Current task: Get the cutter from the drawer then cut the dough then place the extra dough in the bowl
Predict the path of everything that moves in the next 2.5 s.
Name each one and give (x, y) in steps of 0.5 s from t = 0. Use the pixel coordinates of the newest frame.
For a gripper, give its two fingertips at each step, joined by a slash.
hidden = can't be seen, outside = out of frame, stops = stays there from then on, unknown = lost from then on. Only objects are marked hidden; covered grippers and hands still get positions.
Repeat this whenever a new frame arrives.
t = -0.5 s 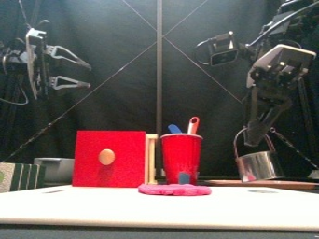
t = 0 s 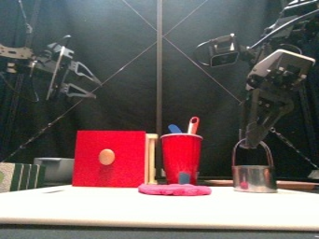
left gripper: (102, 84)/(96, 97) (129, 116)/(121, 120) (135, 141)/(125, 143) (134, 149)/(124, 151) stops
right gripper: (251, 148)/(243, 146) (165, 108)/(161, 104) (86, 125)/(95, 123) (86, 147)/(96, 141) (94, 155)/(102, 148) (104, 176)/(107, 165)

